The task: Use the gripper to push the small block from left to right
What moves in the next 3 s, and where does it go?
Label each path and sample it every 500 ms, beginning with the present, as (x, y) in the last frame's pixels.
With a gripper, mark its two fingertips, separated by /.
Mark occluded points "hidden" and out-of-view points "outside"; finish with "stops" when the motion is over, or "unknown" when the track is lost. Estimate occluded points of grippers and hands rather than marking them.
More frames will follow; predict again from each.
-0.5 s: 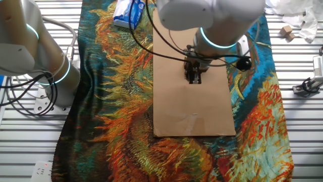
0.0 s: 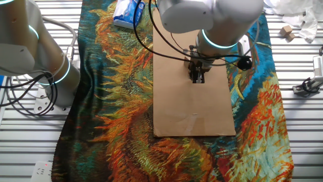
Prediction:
small wooden block: (193, 59) (193, 55) (193, 49) (191, 40) (189, 36) stops
gripper: (190, 77)/(190, 77) (192, 74)/(192, 74) (195, 62)/(195, 62) (196, 49)/(196, 49) (195, 45)/(195, 45) (191, 50)/(191, 50) (187, 53)/(187, 53)

